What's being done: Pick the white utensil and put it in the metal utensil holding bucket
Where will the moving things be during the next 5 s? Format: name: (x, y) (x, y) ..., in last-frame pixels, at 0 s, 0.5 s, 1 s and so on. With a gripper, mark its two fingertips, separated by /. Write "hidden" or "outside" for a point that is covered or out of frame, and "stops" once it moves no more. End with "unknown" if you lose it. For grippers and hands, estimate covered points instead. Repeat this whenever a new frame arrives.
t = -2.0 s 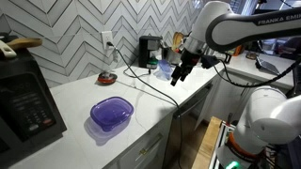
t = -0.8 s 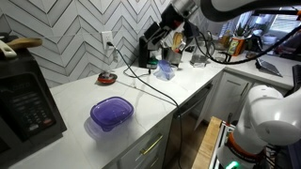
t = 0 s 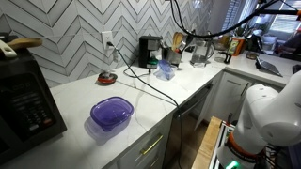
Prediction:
white utensil: (5, 48) (5, 48) (5, 48) (5, 48) (5, 48) (5, 48) (6, 47) (6, 34) (4, 12) hidden (53, 0)
gripper: outside outside outside (36, 25)/(3, 15) (22, 33)/outside (11, 37)/outside outside outside outside outside outside

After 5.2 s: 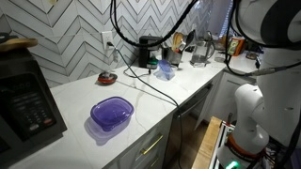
white utensil: (53, 0) hidden (135, 5) (158, 8) hidden hidden hidden hidden (196, 12) hidden hidden
gripper: outside outside (145, 1)/(143, 1) (161, 0)/outside outside (191, 0)/(189, 1) (190, 2)/(188, 2) (188, 16)/(187, 16) (194, 23)/(193, 23) (183, 21)/(182, 21) (176, 27)/(175, 27)

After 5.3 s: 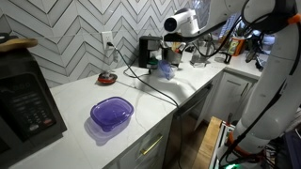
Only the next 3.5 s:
white utensil: hidden hidden (176, 34) (175, 38) hidden hidden hidden (173, 45)
gripper: (175, 26)/(174, 26) (173, 34)/(172, 34) (173, 39)/(172, 39) (171, 39)/(170, 39) (171, 43)/(170, 43) (172, 40)/(166, 40) (163, 32)/(152, 32) unknown

